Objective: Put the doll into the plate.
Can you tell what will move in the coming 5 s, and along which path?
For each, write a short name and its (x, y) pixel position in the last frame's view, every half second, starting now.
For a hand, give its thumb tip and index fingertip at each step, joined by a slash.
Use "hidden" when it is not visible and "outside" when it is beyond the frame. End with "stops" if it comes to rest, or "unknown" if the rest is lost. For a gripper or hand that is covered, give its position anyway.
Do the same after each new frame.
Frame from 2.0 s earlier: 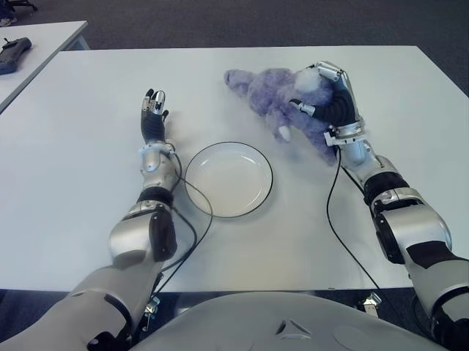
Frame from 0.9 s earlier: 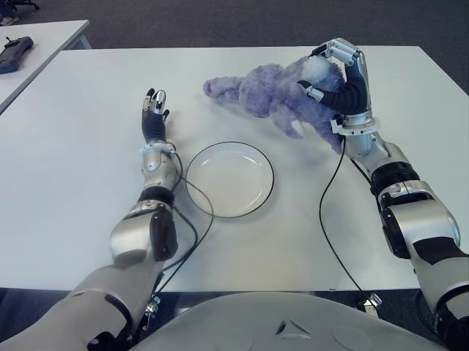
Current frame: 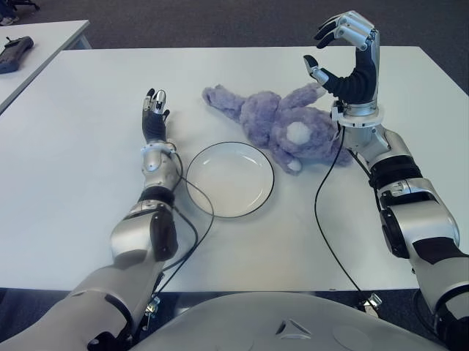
purple plush bunny doll: (283, 125) (284, 124) (284, 124) (286, 124) (286, 124) (286, 124) (287, 125) (289, 124) (291, 121) (299, 118) (305, 117)
right robot hand: (305, 56)/(315, 38) (305, 50)/(312, 38) (300, 56)/(307, 45) (282, 95)/(291, 71) (277, 124)/(274, 94) (278, 142)/(265, 96) (280, 144)/(267, 102) (281, 144)/(268, 104) (283, 141)/(271, 104) (290, 139)/(279, 105) (296, 134)/(285, 104)

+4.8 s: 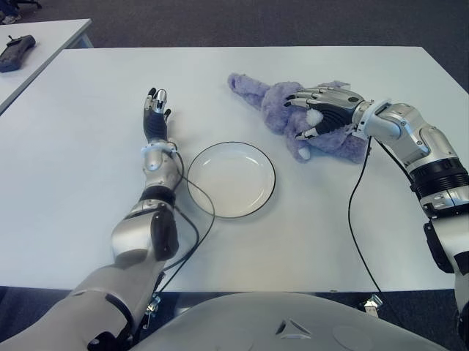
right robot hand: (295, 137)/(284, 105) (297, 131)/(285, 103) (296, 122)/(287, 102) (289, 114)/(285, 103) (282, 98)/(283, 92) (280, 86)/(285, 81) (282, 78)/(291, 60) (317, 51)/(330, 1) (342, 39)/(359, 0) (359, 34)/(370, 0) (366, 38)/(374, 0)

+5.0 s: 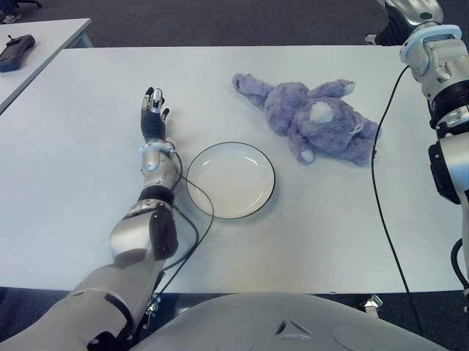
right robot hand: (366, 38)/(374, 0) (362, 52)/(368, 15) (355, 68)/(358, 36) (344, 79)/(342, 50) (331, 80)/(326, 51) (328, 79)/(321, 50) (325, 78)/(316, 49) (324, 76)/(315, 48) (325, 70)/(316, 38) (325, 67)/(315, 32) (324, 65)/(313, 28)

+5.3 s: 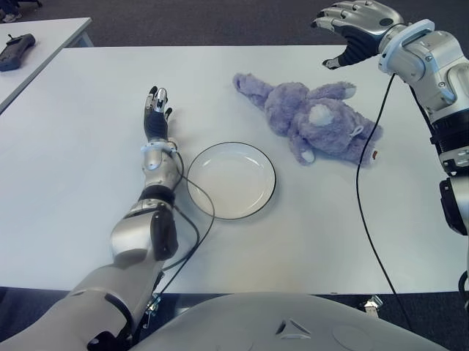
purple plush bunny doll: (310, 119) (310, 119) (310, 119) (310, 121) (307, 121) (303, 121) (300, 121) (292, 120) (285, 119) stops
left robot hand: (163, 90)/(155, 88) (163, 90)/(155, 88) (163, 90)/(155, 88) (163, 90)/(155, 88) (161, 90)/(153, 88) (158, 90)/(150, 89) (155, 91)/(147, 89) (152, 91)/(146, 89) (149, 91)/(144, 89) stops
right robot hand: (323, 64)/(311, 25) (318, 86)/(308, 48) (311, 99)/(302, 64) (309, 107)/(306, 75) (304, 109)/(303, 75) (298, 111)/(300, 75) (292, 113)/(298, 75) (288, 109)/(288, 79) (283, 105)/(278, 83) (281, 105)/(274, 87) (282, 104)/(274, 90)

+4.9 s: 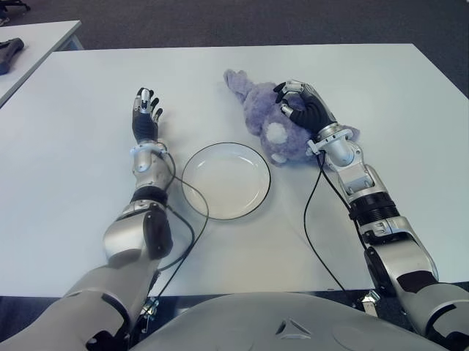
purple plush bunny doll: (282, 119) (281, 119) (278, 119) (261, 118) (258, 117) (255, 116) (254, 116) (255, 114) (256, 113) (258, 111) (260, 109)
left robot hand: (146, 91)/(142, 88) (145, 91)/(141, 88) (171, 94)/(158, 87) (213, 103)/(201, 90) (216, 105)/(207, 90) (216, 106)/(206, 88) (219, 109)/(209, 88) (224, 114)/(214, 89) (229, 119)/(222, 88) (231, 116)/(226, 86) (236, 108)/(229, 86)
right robot hand: (282, 104)/(275, 90) (281, 103)/(273, 91) (278, 102)/(270, 92) (259, 103)/(251, 97) (259, 103)/(250, 98) (256, 103)/(248, 99) (256, 103)/(249, 99) (258, 100)/(252, 97) (260, 98)/(253, 95) (262, 97)/(255, 93) (265, 93)/(259, 90)

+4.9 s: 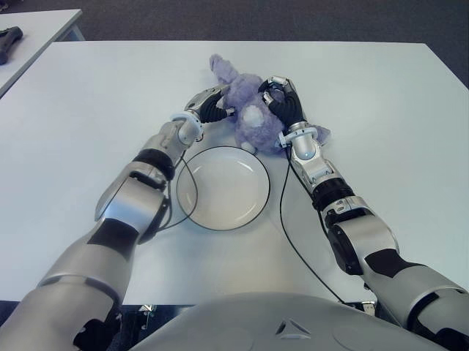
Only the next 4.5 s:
left robot hand: (236, 110)/(229, 86) (237, 99)/(229, 84) (229, 95)/(233, 82) (226, 94)/(228, 85) (226, 93)/(228, 85) (226, 93)/(229, 86) (228, 96)/(229, 86) (233, 98)/(231, 82) (242, 95)/(240, 76) (249, 93)/(247, 73)
right robot hand: (265, 94)/(259, 91) (266, 91)/(261, 88) (266, 91)/(261, 88) (267, 92)/(261, 88) (269, 92)/(263, 88) (276, 91)/(272, 87) (269, 94)/(273, 76) (266, 96)/(273, 74) (264, 97)/(272, 77) (263, 98)/(270, 79)

